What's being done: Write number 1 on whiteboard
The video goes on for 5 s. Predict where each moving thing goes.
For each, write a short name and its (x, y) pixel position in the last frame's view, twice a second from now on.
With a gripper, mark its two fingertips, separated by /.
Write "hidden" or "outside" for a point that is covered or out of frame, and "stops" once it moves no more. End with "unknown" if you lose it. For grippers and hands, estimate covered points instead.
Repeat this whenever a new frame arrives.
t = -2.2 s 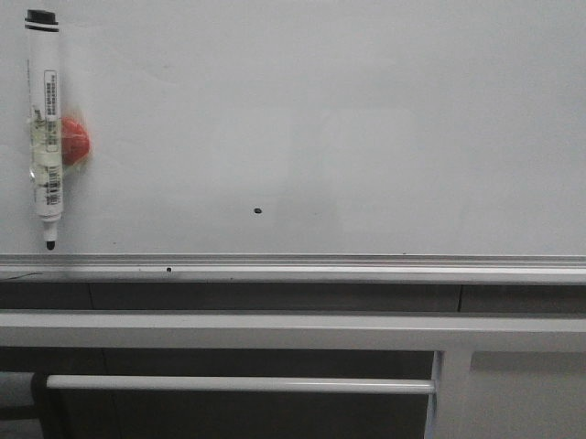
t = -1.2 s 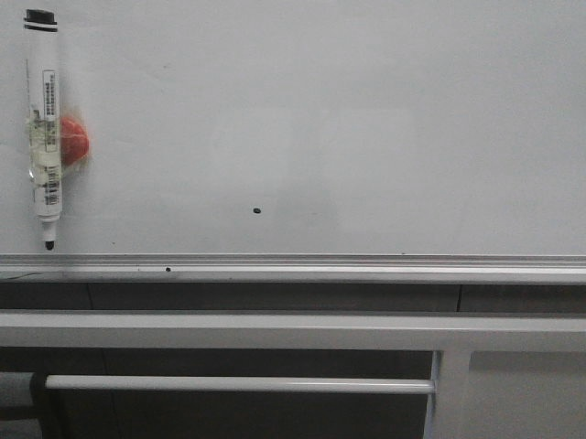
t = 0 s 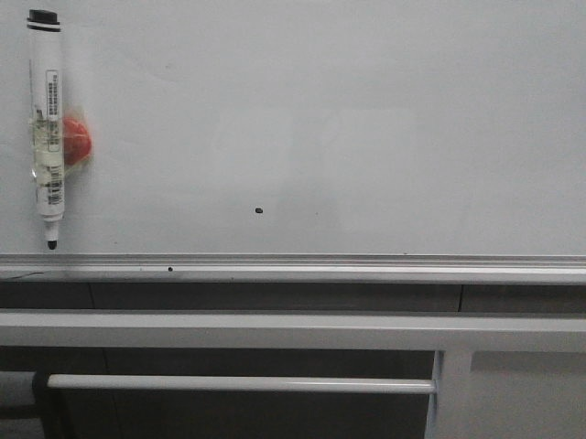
white marker with taped red magnet: (45, 131) (45, 131) (45, 131) (44, 130) (45, 140) (70, 207) (126, 244) (175, 227) (168, 162) (190, 149) (212, 137)
left gripper: outside outside (62, 204)/(38, 199) (93, 202)/(61, 199) (84, 219)/(69, 213) (103, 304)/(87, 284) (144, 352)/(128, 323) (165, 333)/(154, 295) (141, 264)/(134, 227) (152, 244)/(145, 205) (162, 223)/(156, 183)

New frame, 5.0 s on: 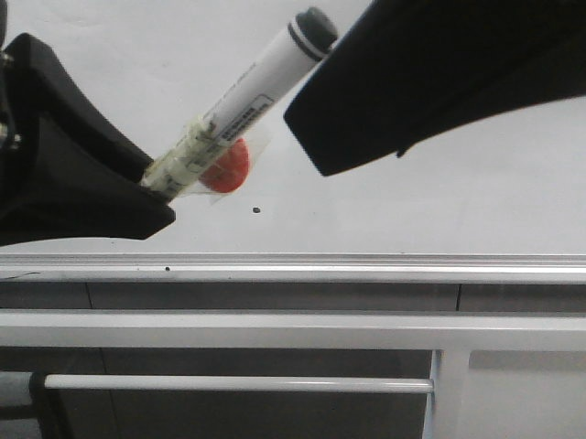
white marker with taped red magnet: (212, 137) (243, 131) (268, 126) (267, 127) (263, 132) (265, 150) (353, 107) (499, 22) (545, 21) (525, 47) (506, 72)
left gripper: (162, 223)/(156, 183) (196, 218)/(187, 173) (223, 213)/(212, 165) (222, 215)/(211, 166) (216, 223)/(202, 167) (206, 246)/(177, 149) (129, 236)/(106, 157) (7, 203)/(3, 181) (11, 203)/(6, 184) stops
right gripper: (305, 145)/(334, 101) (293, 128)/(314, 98) (283, 113)/(298, 96) (282, 109)/(297, 94) (282, 102)/(297, 92) (294, 115)/(308, 103) (407, 79)/(415, 68) (584, 9)/(584, 2) outside outside outside

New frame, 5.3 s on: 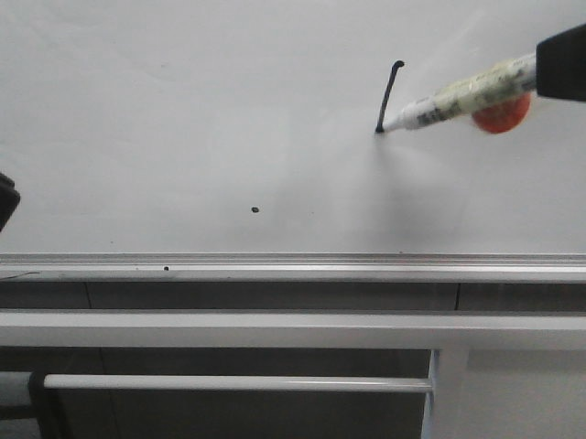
white marker with taped red magnet: (494, 88) (472, 178) (424, 188) (383, 182) (349, 180) (316, 178) (307, 174) (303, 169) (305, 163) (306, 158) (292, 159)
left gripper: (11, 207)/(6, 187) (16, 210)/(14, 184) (59, 234)/(58, 155) (115, 249)/(110, 148) (172, 255)/(163, 162) (229, 261)/(216, 176) (240, 264)/(227, 182) (241, 267)/(228, 186) (240, 260)/(231, 192) (238, 251)/(231, 201) (234, 259)/(220, 213)
right gripper: (538, 72)/(547, 64) (502, 169)/(512, 160) (470, 173)/(484, 159) (433, 162)/(449, 146) (393, 157)/(409, 143) (352, 153)/(368, 140) (341, 146)/(356, 134) (336, 140)/(352, 129) (323, 111)/(361, 102) (308, 75)/(375, 69) outside

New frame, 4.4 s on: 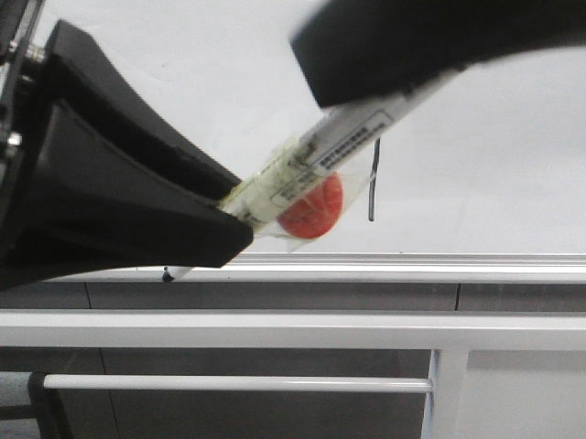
white marker with taped red magnet: (309, 157) (291, 163) (294, 146) (297, 142) (303, 135) (327, 72) (247, 57) (114, 94) (144, 133) (161, 154) (160, 147)
left gripper: (240, 249)/(234, 198) (230, 262)/(218, 214) (249, 247)/(229, 209) (253, 244)/(233, 206) (260, 240)/(239, 203) (294, 177)/(270, 144) (242, 143)/(220, 123) (110, 187)/(136, 158) (152, 270)/(159, 204) (185, 281)/(173, 219) (191, 264)/(176, 209)

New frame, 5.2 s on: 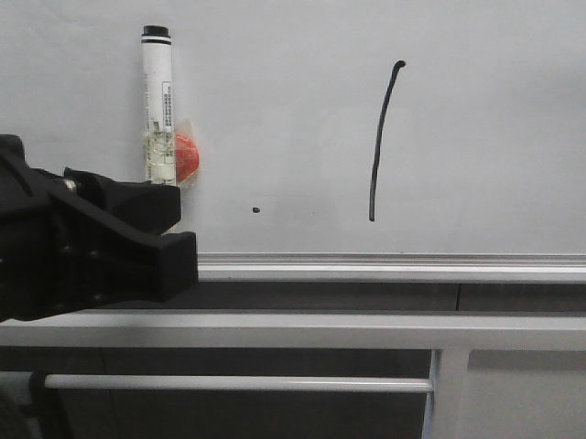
left gripper: (193, 257)/(178, 205) (186, 254)/(179, 203) (161, 259)/(167, 204) (90, 222)/(106, 178) (67, 164)/(57, 146) (55, 134)/(32, 130) outside outside outside outside outside

